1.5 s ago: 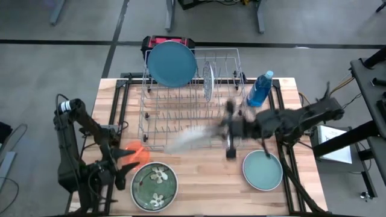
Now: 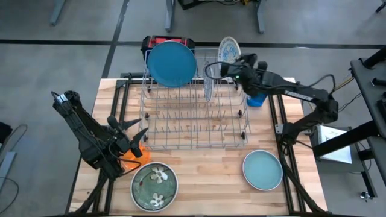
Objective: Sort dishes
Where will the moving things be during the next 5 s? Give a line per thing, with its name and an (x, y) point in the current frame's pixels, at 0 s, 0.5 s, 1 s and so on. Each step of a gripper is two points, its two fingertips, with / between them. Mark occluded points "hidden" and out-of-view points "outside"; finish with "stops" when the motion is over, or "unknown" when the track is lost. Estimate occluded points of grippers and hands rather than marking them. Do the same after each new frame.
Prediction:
blue-patterned white plate: (229, 55) (227, 57) (226, 58) (223, 62) (222, 64) (221, 64) (221, 64) (221, 64) (221, 65) (226, 58) (225, 58)
robot's right gripper: (238, 59)/(238, 59) (234, 61)/(234, 61) (233, 62)/(233, 62) (231, 64)/(231, 64) (229, 66)/(229, 66) (229, 66)/(229, 66) (229, 66)/(229, 66) (229, 68)/(230, 68) (230, 67)/(230, 67) (232, 59)/(233, 59) (231, 62)/(232, 62)

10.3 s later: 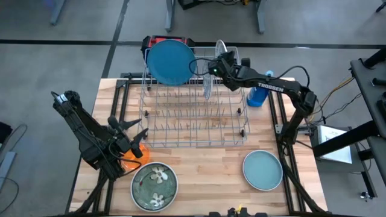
blue-patterned white plate: (221, 58) (220, 58) (219, 57) (219, 57) (219, 58) (218, 58) (217, 57) (217, 60) (218, 66) stops
robot's right gripper: (227, 58)/(228, 58) (226, 59)/(226, 59) (225, 57)/(225, 57) (225, 57)/(226, 57) (225, 59)/(225, 59) (224, 58)/(224, 58) (223, 57)/(223, 57) (222, 60)/(222, 60) (218, 63)/(221, 62) stops

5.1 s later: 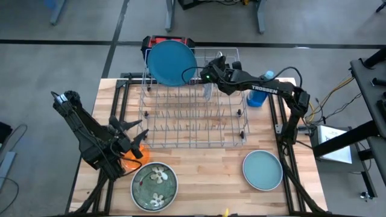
robot's left gripper: (143, 120)/(148, 129) (146, 126)/(147, 127) (152, 145)/(152, 145) (151, 173)/(151, 173) (146, 187)/(146, 187) (139, 190)/(139, 190) (142, 188)/(142, 188) (148, 188)/(148, 188) (152, 188)/(152, 188) stops
robot's right gripper: (217, 66)/(220, 65) (223, 59)/(226, 59) (223, 98)/(224, 98) (205, 162)/(205, 162) (198, 179)/(198, 179) (189, 187)/(190, 185) (179, 183)/(182, 179) (177, 181)/(180, 177) (176, 176)/(178, 175) (175, 173)/(175, 173) (171, 172)/(171, 172)

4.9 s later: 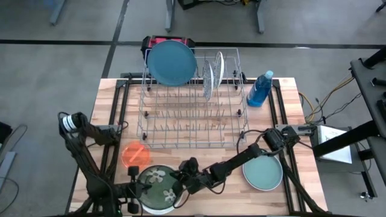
green floral plate: (159, 187) (157, 186) (156, 184) (157, 183) (158, 181) (158, 183) (159, 184) (163, 183) (172, 195) hidden hidden
robot's left gripper: (152, 187)/(152, 187) (147, 177)/(147, 177) (142, 170)/(142, 177) (144, 173)/(145, 180) (147, 176)/(147, 178) (150, 178)/(150, 179) (151, 178)/(151, 184) (147, 177)/(146, 190) (140, 169)/(140, 182) (140, 165)/(141, 178) (141, 163)/(143, 175)
robot's right gripper: (171, 173)/(171, 173) (167, 171)/(167, 171) (165, 169)/(165, 169) (163, 170)/(163, 170) (161, 178)/(162, 174) (163, 188)/(164, 179) (164, 181)/(164, 178) (168, 178)/(168, 176) (175, 184)/(174, 181) outside outside

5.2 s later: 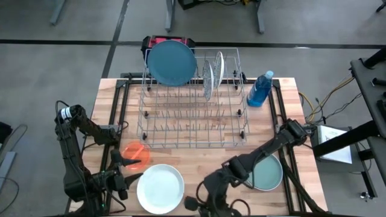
green floral plate: hidden hidden (209, 64) (204, 63) (195, 63) (192, 64) (193, 68) (191, 73) (192, 74) (193, 75) (192, 78)
robot's left gripper: (141, 161)/(143, 173) (142, 157)/(145, 168) (147, 142)/(152, 151) (146, 120)/(152, 129) (135, 93)/(144, 100) (126, 82)/(136, 88) (121, 78)/(132, 82) stops
robot's right gripper: outside (204, 164)/(203, 161) (222, 73)/(223, 71) (210, 49)/(212, 48) (203, 50)/(205, 49) (202, 67)/(204, 66) (201, 73)/(203, 72) (197, 78)/(199, 78) (198, 79)/(200, 79) (198, 79)/(200, 79) (196, 84)/(198, 84)

